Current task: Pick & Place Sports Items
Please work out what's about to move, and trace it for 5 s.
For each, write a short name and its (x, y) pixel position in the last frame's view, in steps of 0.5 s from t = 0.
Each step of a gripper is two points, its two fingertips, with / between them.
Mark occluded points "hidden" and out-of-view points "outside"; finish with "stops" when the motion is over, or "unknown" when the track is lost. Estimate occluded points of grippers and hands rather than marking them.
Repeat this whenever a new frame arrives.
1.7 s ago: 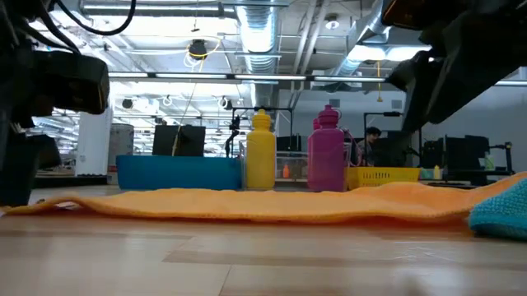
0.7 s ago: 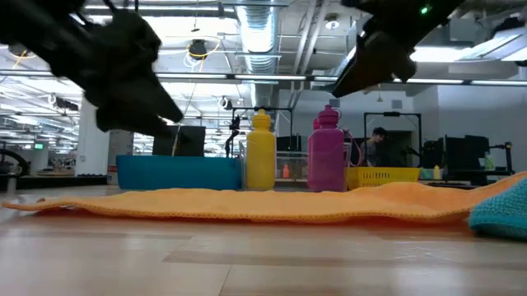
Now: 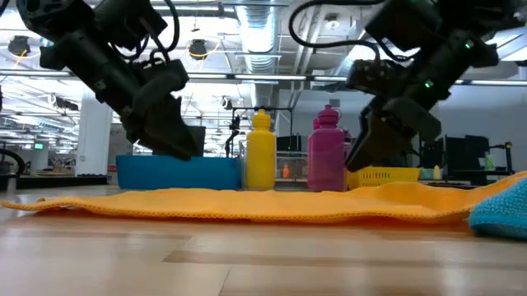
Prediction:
orange cloth: (272, 203) (272, 203) (272, 204) (272, 204) (272, 204) (268, 204) (258, 204) (222, 203) stops
robot's left gripper: (189, 159)/(198, 155) (183, 186)/(189, 191) (183, 187)/(189, 192) (182, 189)/(187, 193) (171, 193)/(174, 200) (161, 197)/(163, 207) (160, 197)/(162, 207) (133, 184)/(131, 193) (144, 180)/(144, 187) (153, 176)/(154, 182) (167, 160)/(173, 155)
robot's right gripper: (348, 169)/(345, 165) (347, 171)/(344, 167) (352, 179)/(348, 177) (371, 202)/(368, 201) (367, 200)/(365, 199) (357, 192)/(356, 192) (350, 209)/(348, 207) (331, 212)/(329, 210) (322, 205)/(321, 203) (316, 179)/(315, 180) (305, 132)/(310, 133)

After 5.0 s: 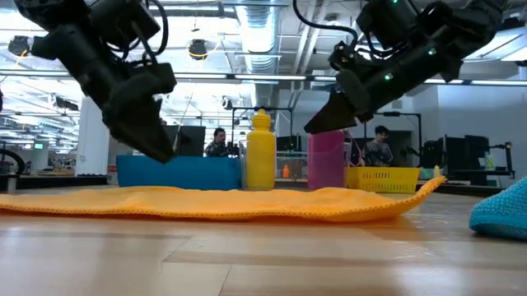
robot's left gripper: (167, 160)/(173, 155) (141, 141)/(154, 131) (126, 174)/(146, 165) (131, 193)/(153, 181) (138, 201)/(155, 192) (135, 196)/(144, 190) (128, 190)/(139, 185) (125, 192)/(138, 185) (128, 191)/(139, 185) (139, 195)/(148, 190) (141, 196)/(141, 196)
robot's right gripper: (305, 132)/(310, 133) (307, 139)/(312, 146) (336, 168)/(342, 173) (340, 171)/(345, 176) (342, 171)/(347, 175) (347, 177)/(352, 182) stops

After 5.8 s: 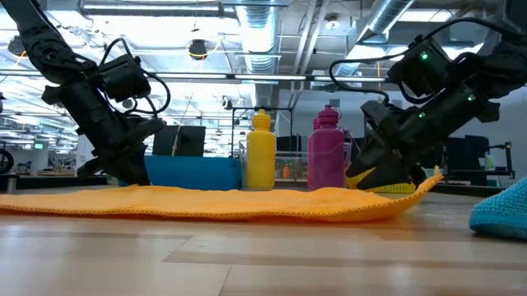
orange cloth: (224, 203) (224, 203) (224, 203) (224, 203) (226, 203) (227, 202) (226, 202) (226, 201) (226, 200) (227, 199) (233, 196)
robot's left gripper: (141, 196)/(141, 196) (141, 196)/(141, 196) (141, 196)/(141, 196) (141, 196)/(142, 195) (142, 195)/(142, 195) (142, 195)/(142, 195) (142, 195)/(142, 195) (139, 197)/(140, 197) (143, 189)/(143, 189) (158, 160)/(158, 160) (158, 160)/(158, 160)
robot's right gripper: (346, 177)/(356, 188) (355, 187)/(365, 198) (350, 182)/(360, 193) (347, 187)/(357, 196) (326, 185)/(334, 195) (325, 188)/(334, 197) (329, 192)/(333, 196) (333, 195)/(333, 195) (331, 193)/(331, 193) (325, 184)/(325, 184) (320, 158)/(320, 158)

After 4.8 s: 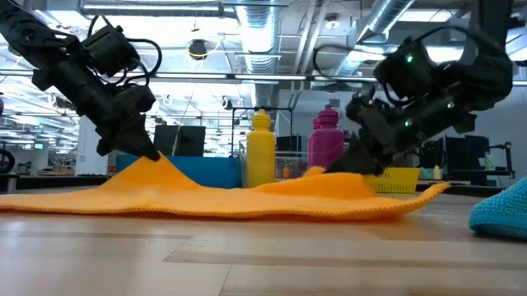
orange cloth: (227, 198) (240, 192) (244, 183) (252, 177) (266, 167) (274, 156) (270, 157) (267, 157) (262, 164) (254, 192) (251, 207)
robot's left gripper: (157, 160)/(157, 160) (159, 157)/(159, 157) (151, 141)/(151, 141) (134, 126)/(134, 126) (102, 117)/(102, 117) (102, 117)/(102, 117) (98, 122)/(98, 122) (92, 125)/(91, 125) (67, 118)/(67, 118) (80, 114)/(68, 102) (115, 127)/(104, 111)
robot's right gripper: (324, 179)/(324, 179) (332, 153)/(332, 153) (350, 151)/(349, 151) (365, 142)/(365, 142) (389, 83)/(389, 84) (396, 58)/(396, 58) (433, 97)/(432, 97) (438, 95)/(438, 95) (437, 96)/(437, 96) (441, 85)/(423, 103) (412, 91)/(389, 112)

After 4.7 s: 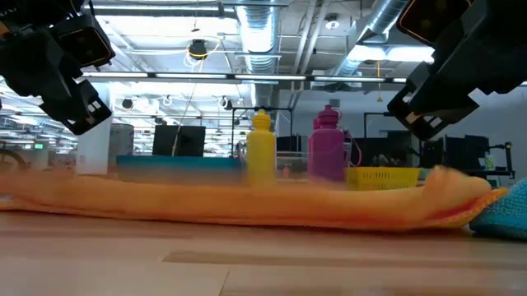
orange cloth: (250, 204) (251, 209) (252, 211) (251, 211) (247, 212) (244, 212) (249, 206) (244, 197) (237, 194) (236, 193) (244, 197)
robot's left gripper: (82, 117)/(65, 101) (124, 132)/(122, 115) (117, 176)/(115, 160) (99, 199)/(99, 185) (63, 202)/(58, 181) (63, 201)/(61, 192) (130, 188)/(130, 188) (169, 165)/(169, 165) (173, 163)/(173, 163) (181, 153)/(183, 151) (177, 153)/(184, 151)
robot's right gripper: (447, 80)/(418, 107) (380, 100)/(366, 115) (369, 102)/(357, 115) (369, 101)/(357, 114) (369, 101)/(357, 114) (369, 101)/(357, 114) (369, 101)/(357, 114) (365, 90)/(353, 104) (353, 96)/(345, 106) stops

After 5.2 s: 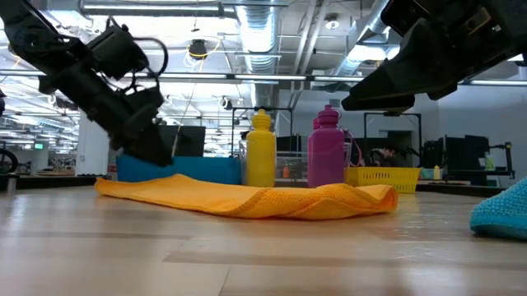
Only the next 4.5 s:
orange cloth: (250, 199) (250, 199) (250, 199) (250, 198) (219, 191) (188, 183) (171, 176) (177, 169) (183, 163) (188, 159)
robot's left gripper: (163, 167)/(171, 166) (141, 187)/(151, 183) (149, 199)/(158, 190) (154, 202)/(156, 200) (134, 186)/(134, 186) (129, 159)/(129, 159) (138, 137)/(138, 137) (157, 118)/(158, 117) (180, 112)/(180, 112) (193, 104)/(193, 103)

